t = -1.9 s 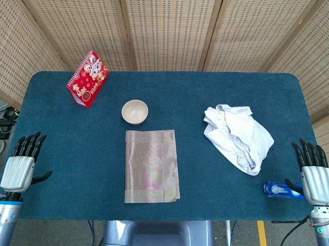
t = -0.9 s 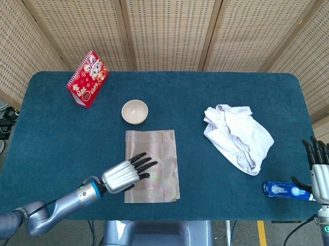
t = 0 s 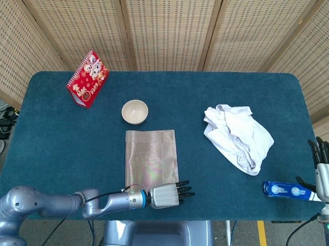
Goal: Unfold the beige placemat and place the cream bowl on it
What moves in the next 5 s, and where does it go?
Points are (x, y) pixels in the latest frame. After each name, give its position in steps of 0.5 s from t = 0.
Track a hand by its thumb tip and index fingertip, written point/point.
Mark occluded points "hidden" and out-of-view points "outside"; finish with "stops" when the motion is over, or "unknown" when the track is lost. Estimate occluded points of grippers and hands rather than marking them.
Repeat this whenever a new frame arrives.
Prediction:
beige placemat: (152, 166) (152, 166) (151, 166) (150, 166) (150, 166) (149, 165) (142, 163) (126, 162) (119, 167) stops
left robot hand: (181, 201)/(184, 201) (182, 201)/(186, 200) (181, 200)/(184, 200) (180, 201)/(182, 201) (181, 200)/(183, 199) (160, 186)/(164, 185) (115, 181)/(118, 176) (69, 186)/(71, 179) (57, 200)/(56, 162) (60, 181)/(53, 142) (62, 169)/(56, 131)
right robot hand: (297, 177)/(308, 140) (298, 177)/(310, 140) (299, 177)/(312, 139) (299, 177)/(313, 139) (298, 177)/(312, 140) (294, 179)/(306, 141) (286, 181)/(296, 144) (280, 183)/(286, 146) (276, 184)/(280, 148) (261, 184)/(252, 150) (232, 192)/(213, 169)

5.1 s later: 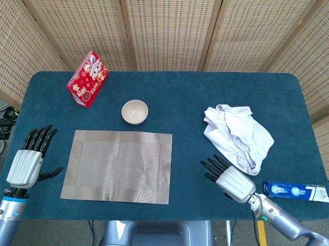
beige placemat: (119, 167) (119, 167) (119, 167) (119, 167) (119, 166) (118, 166) (122, 168) (137, 171) (149, 176) (150, 179) (149, 179)
right robot hand: (225, 194)/(205, 174) (168, 202)/(164, 199) (155, 200)/(152, 198) (152, 198)/(149, 196) (147, 194)/(143, 192) (146, 192)/(142, 190) (151, 191)/(149, 189) (174, 187)/(171, 185) (188, 192)/(185, 189) (184, 200)/(181, 197) (182, 203)/(179, 201)

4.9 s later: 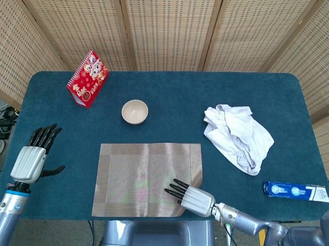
cream bowl: (135, 112) (135, 112) (135, 112) (135, 112) (135, 112) (135, 112) (136, 112) (142, 118) (156, 143) (159, 167) (149, 175)
left robot hand: (65, 166)/(62, 128) (65, 167)/(62, 129) (65, 167)/(62, 129) (73, 163)/(76, 126) (109, 146)/(121, 113) (122, 135)/(133, 109) (129, 129)/(135, 115) (135, 133)/(139, 126) (144, 152)/(149, 147) (145, 173)/(150, 169) (136, 181)/(141, 177)
right robot hand: (181, 203)/(178, 201) (185, 202)/(181, 200) (188, 200)/(175, 191) (244, 177)/(227, 154) (267, 178)/(267, 143) (274, 177)/(283, 140) (277, 174)/(287, 137) (277, 173)/(288, 137) (275, 175)/(285, 138) stops

